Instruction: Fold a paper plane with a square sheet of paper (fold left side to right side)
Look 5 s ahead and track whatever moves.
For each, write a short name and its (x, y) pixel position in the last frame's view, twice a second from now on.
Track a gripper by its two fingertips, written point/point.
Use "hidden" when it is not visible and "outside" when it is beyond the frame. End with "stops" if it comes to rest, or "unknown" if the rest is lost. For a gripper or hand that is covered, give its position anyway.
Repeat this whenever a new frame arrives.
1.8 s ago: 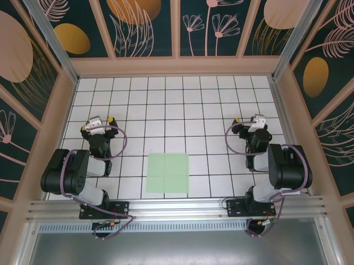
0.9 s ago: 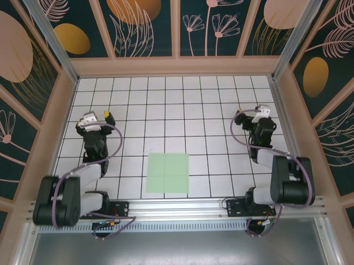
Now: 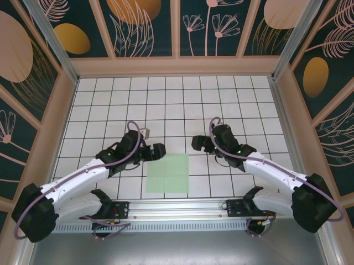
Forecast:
light green paper sheet: (168, 173) (168, 173) (168, 173) (169, 171) (169, 170) (177, 164) (191, 146) (195, 130) (197, 126) (197, 125) (194, 132)
robot's left gripper: (149, 151)/(164, 149) (157, 174)/(170, 173) (155, 179)/(169, 178) (157, 178)/(171, 176) (158, 177)/(172, 176) (156, 167)/(171, 166) (150, 143)/(166, 143) (156, 115)/(173, 122) (168, 112)/(180, 123) (178, 117)/(184, 125) (181, 124)/(181, 124)
robot's right gripper: (195, 141)/(212, 143) (183, 157)/(201, 157) (177, 155)/(195, 155) (174, 160)/(189, 159) (173, 165)/(182, 164) (179, 161)/(183, 161) (201, 135)/(203, 135) (201, 125)/(201, 123) (202, 123)/(202, 120) (204, 123)/(204, 120) (207, 117)/(210, 114)

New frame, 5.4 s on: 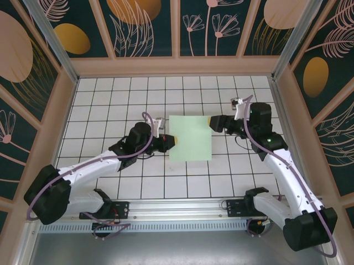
light green paper sheet: (190, 139) (180, 151) (182, 147) (185, 146) (187, 145) stops
robot's left gripper: (176, 139)/(176, 139) (167, 151)/(167, 151) (168, 146)/(169, 146) (174, 143)/(181, 143) (180, 144)/(188, 143) (181, 143)/(189, 143) (181, 144)/(189, 143) (182, 144)/(190, 143) (175, 137)/(185, 136) (175, 145)/(184, 144) (178, 145)/(186, 144)
robot's right gripper: (209, 119)/(219, 119) (198, 145)/(204, 147) (192, 151)/(197, 154) (191, 151)/(197, 153) (195, 148)/(201, 152) (196, 135)/(202, 139) (190, 133)/(194, 137) (187, 136)/(188, 137) (191, 137)/(192, 137) (194, 138)/(194, 138) (196, 134)/(201, 136)

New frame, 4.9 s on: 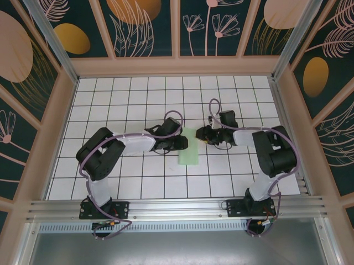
robot's left gripper: (178, 146)/(186, 145) (178, 145)/(186, 144) (178, 145)/(187, 145) (178, 145)/(187, 145) (178, 145)/(187, 145) (178, 145)/(187, 145) (178, 145)/(188, 145) (178, 145)/(188, 145) (178, 145)/(188, 145) (174, 143)/(185, 143) (184, 140)/(191, 139)
robot's right gripper: (195, 136)/(199, 138) (204, 131)/(210, 134) (205, 134)/(211, 137) (205, 134)/(211, 137) (204, 136)/(210, 139) (201, 141)/(204, 143) (198, 144)/(200, 146) (196, 146)/(197, 147) stops

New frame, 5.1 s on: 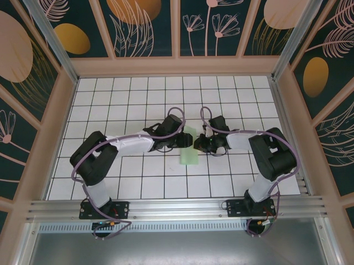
robot's left gripper: (184, 142)/(191, 141) (180, 147)/(187, 147) (180, 148)/(187, 147) (180, 148)/(187, 147) (180, 148)/(187, 148) (181, 152)/(188, 154) (183, 157)/(190, 159) (185, 162)/(192, 165) (184, 156)/(192, 159) (186, 156)/(194, 158) (186, 159)/(193, 161)
robot's right gripper: (194, 148)/(196, 148) (194, 148)/(196, 148) (195, 146)/(196, 147) (191, 135)/(192, 136) (188, 138)/(189, 138) stops

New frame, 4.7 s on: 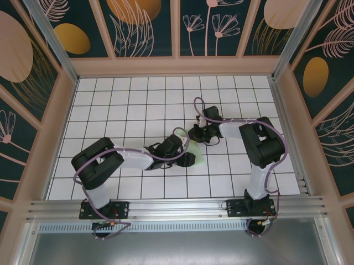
robot's left gripper: (186, 157)/(194, 159) (186, 160)/(192, 163) (186, 162)/(192, 164) (186, 163)/(193, 165) (187, 167)/(193, 170) (185, 169)/(192, 173) (185, 156)/(194, 159) (189, 158)/(197, 160) stops
robot's right gripper: (188, 138)/(189, 139) (188, 138)/(189, 139) (188, 138)/(189, 139) (188, 138)/(189, 139) (188, 138)/(189, 139) (188, 138)/(189, 139) (188, 138)/(189, 139) (188, 138)/(190, 139) (196, 124)/(201, 126) (206, 158)/(207, 158) (200, 161)/(201, 161)

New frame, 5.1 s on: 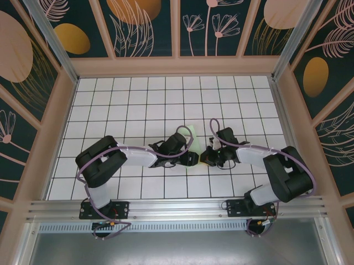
robot's left gripper: (189, 158)/(197, 159) (186, 155)/(195, 156) (187, 146)/(196, 147) (184, 147)/(193, 148) (182, 144)/(191, 145) (172, 133)/(182, 133) (174, 134)/(183, 134) (181, 136)/(190, 137) (178, 133)/(187, 134) (171, 123)/(181, 123) (169, 128)/(179, 128)
robot's right gripper: (200, 161)/(201, 161) (201, 161)/(201, 161) (201, 161)/(201, 161) (201, 160)/(202, 161) (201, 160)/(202, 160) (201, 160)/(202, 160) (201, 160)/(202, 160) (201, 160)/(202, 160) (201, 160)/(202, 160) (201, 160)/(202, 160) (203, 143)/(211, 146)

